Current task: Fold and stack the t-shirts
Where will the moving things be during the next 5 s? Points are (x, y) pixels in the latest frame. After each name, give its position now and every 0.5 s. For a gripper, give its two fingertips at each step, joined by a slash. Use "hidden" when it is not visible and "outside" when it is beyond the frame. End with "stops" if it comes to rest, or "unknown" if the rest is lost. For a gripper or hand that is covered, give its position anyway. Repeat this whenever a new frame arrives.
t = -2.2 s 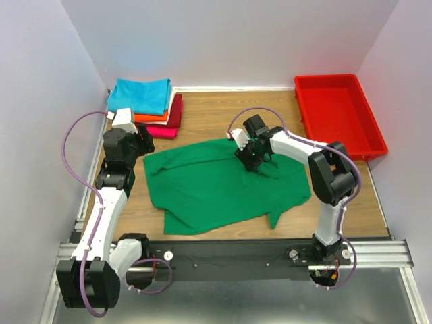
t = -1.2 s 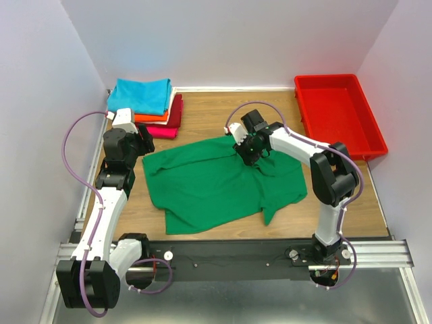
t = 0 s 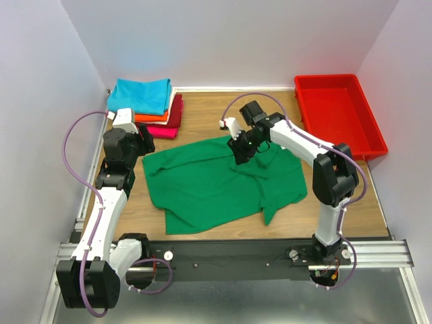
robot's left gripper: (137, 137)/(151, 135) (137, 137)/(152, 135) (138, 137)/(153, 135) (139, 137)/(153, 136) (141, 139)/(155, 137) (140, 142)/(155, 140) (143, 154)/(153, 151) (149, 162)/(155, 158) (150, 171)/(156, 166) (154, 170)/(157, 168) (155, 170)/(158, 168)
robot's right gripper: (236, 164)/(239, 160) (276, 137)/(280, 135) (274, 137)/(278, 135) (276, 131)/(276, 131) (276, 125)/(276, 125) stops

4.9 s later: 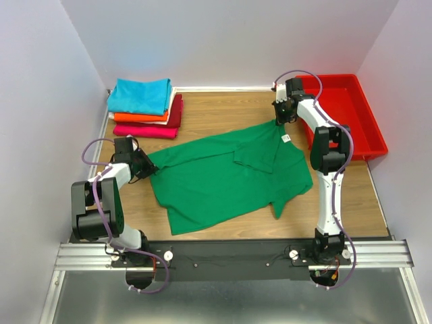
green t-shirt: (226, 178) (226, 178) (226, 178) (226, 178) (226, 178) (226, 178) (226, 178) (226, 178) (225, 174) (224, 169) (224, 168)
robot's left gripper: (155, 170)/(157, 168) (158, 169)/(158, 169) (151, 162)/(151, 162) (147, 166)/(147, 166) (144, 164)/(144, 164) (147, 165)/(148, 164) (143, 157)/(148, 154) (147, 158)/(149, 157) (145, 150)/(145, 150) (140, 146)/(145, 144) (137, 111)/(153, 111)
robot's right gripper: (276, 124)/(276, 124) (276, 124)/(276, 124) (277, 124)/(277, 124) (277, 124)/(277, 124) (277, 124)/(277, 124) (277, 124)/(277, 124) (277, 124)/(277, 124) (277, 124)/(277, 124) (276, 120)/(276, 120) (272, 114)/(277, 112) (267, 129)/(277, 114)

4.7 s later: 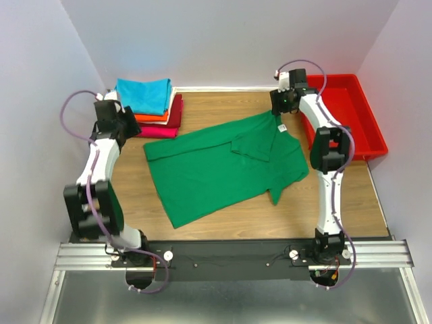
robot's left gripper: (129, 131)/(140, 127) (171, 131)/(184, 134) (182, 152)/(193, 157) stops
robot's right gripper: (271, 113)/(281, 110) (276, 172)/(280, 152) (292, 196)/(295, 182) (288, 186)/(291, 179) (286, 168)/(286, 168) (263, 151)/(271, 142) (272, 170)/(280, 153) (273, 177)/(277, 168) (252, 161)/(254, 156) (259, 157)/(268, 140) (260, 178)/(267, 167)

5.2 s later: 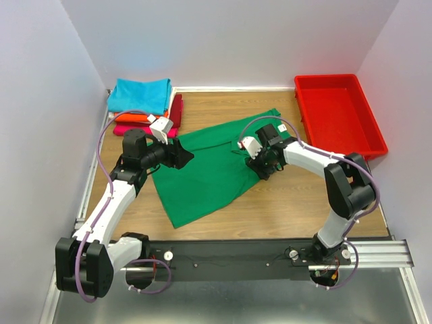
robot's right gripper: (260, 177)/(266, 169) (260, 173)/(266, 165) (265, 165)/(265, 165) (262, 149)/(263, 146) (261, 160)/(266, 146) (286, 186)/(285, 168) (276, 185)/(274, 172) (273, 177)/(272, 171) (273, 174)/(272, 167) (277, 183)/(275, 173) (275, 182)/(273, 173)

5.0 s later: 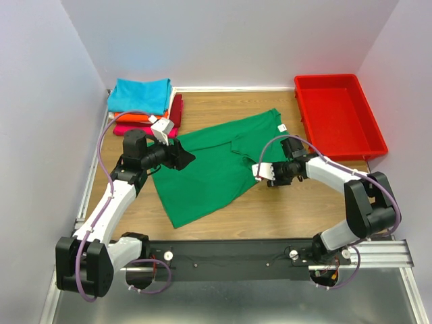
robot's left gripper: (184, 151)/(195, 156) (184, 151)/(195, 156) (185, 151)/(195, 156) (186, 151)/(197, 157) (192, 153)/(202, 160) (203, 180)/(214, 185) (197, 205)/(208, 206) (196, 212)/(207, 213) stops
robot's right gripper: (275, 182)/(273, 173) (273, 176)/(273, 175) (274, 172)/(274, 172) (290, 175)/(290, 175) (304, 188)/(304, 188) (305, 177)/(305, 177) (299, 180)/(299, 180) (302, 203)/(302, 203) (307, 208)/(306, 197) (306, 206)/(305, 199) (304, 193)/(304, 193)

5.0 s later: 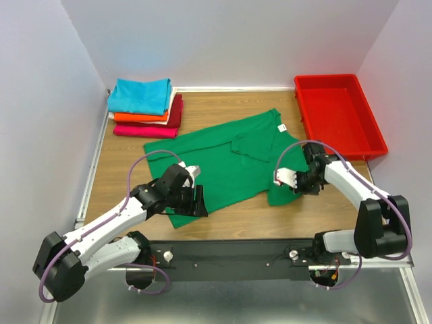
robot's left gripper: (196, 213)/(207, 215) (186, 215)/(206, 218) (174, 215)/(193, 219) (176, 221)/(194, 228) (180, 224)/(187, 226) (181, 223)/(187, 225) (180, 221)/(189, 224) (188, 217)/(196, 220) (183, 220)/(192, 223) (185, 221)/(190, 223) (186, 217)/(186, 217)
robot's right gripper: (304, 193)/(304, 193) (301, 179)/(301, 179) (299, 179)/(299, 179) (299, 180)/(299, 180) (299, 180)/(299, 180) (299, 181)/(299, 181) (299, 181)/(299, 181) (299, 182)/(299, 182) (299, 182)/(299, 182) (300, 183)/(300, 183) (300, 179)/(300, 179)

